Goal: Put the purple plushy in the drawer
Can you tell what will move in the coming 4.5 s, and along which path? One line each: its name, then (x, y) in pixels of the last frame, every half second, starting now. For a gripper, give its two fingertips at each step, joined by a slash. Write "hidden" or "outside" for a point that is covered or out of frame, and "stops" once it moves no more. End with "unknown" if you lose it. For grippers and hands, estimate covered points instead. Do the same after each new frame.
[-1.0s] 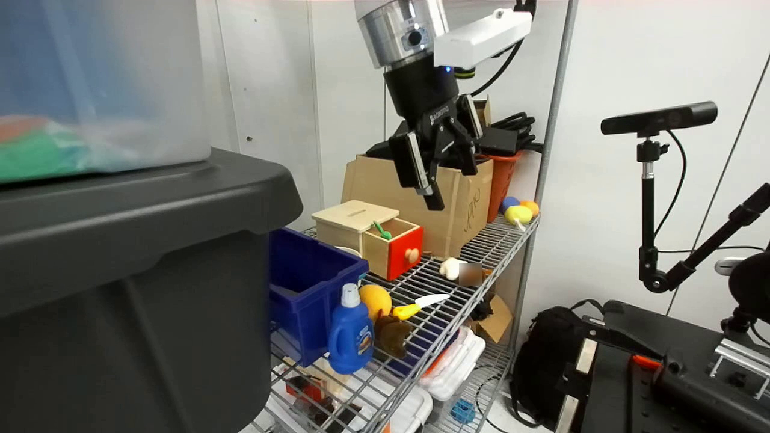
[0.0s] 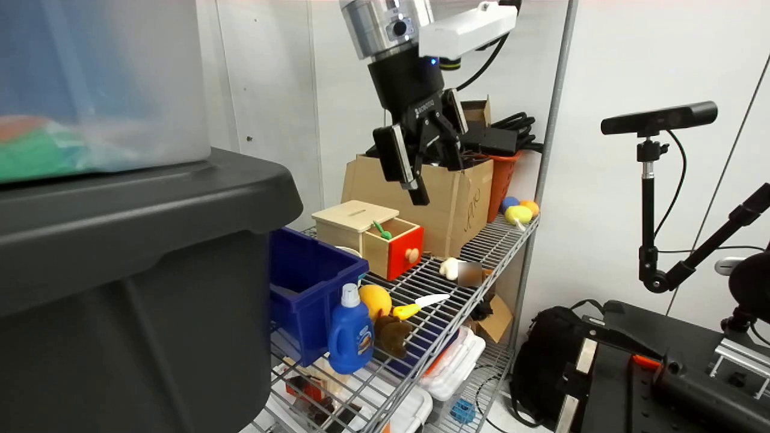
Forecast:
gripper: (453, 170)/(422, 202) (429, 168)/(400, 199) (429, 172)/(401, 203) (433, 174)/(404, 205) (450, 178)/(419, 209) (500, 188)/(465, 219) (547, 192)/(511, 223) (585, 200)/(547, 229) (573, 187)/(535, 214) (537, 170)/(499, 196)

